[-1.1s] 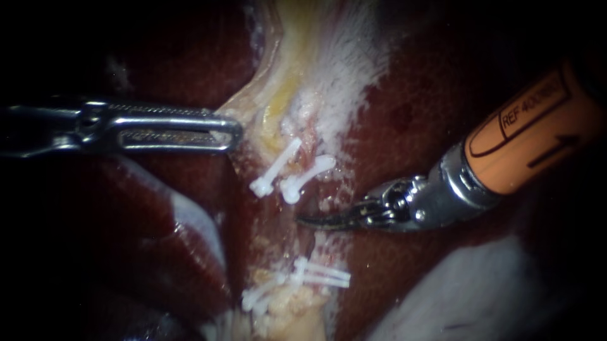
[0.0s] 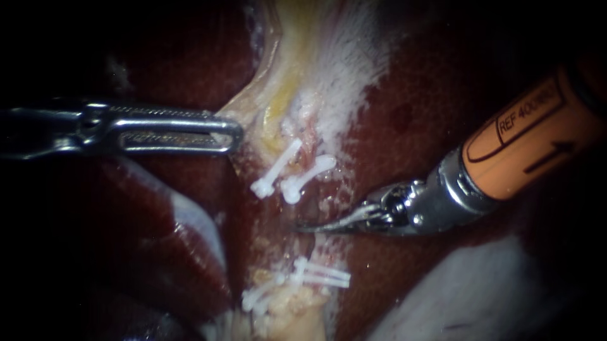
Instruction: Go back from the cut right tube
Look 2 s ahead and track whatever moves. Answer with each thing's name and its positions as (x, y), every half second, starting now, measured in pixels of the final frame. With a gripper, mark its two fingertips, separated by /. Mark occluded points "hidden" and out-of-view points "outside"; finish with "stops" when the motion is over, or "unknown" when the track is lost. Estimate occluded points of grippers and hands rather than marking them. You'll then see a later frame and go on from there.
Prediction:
right gripper: (295, 228)/(298, 230) (320, 219)/(327, 240) (345, 210)/(356, 249) (362, 191)/(376, 240) (370, 183)/(386, 234)

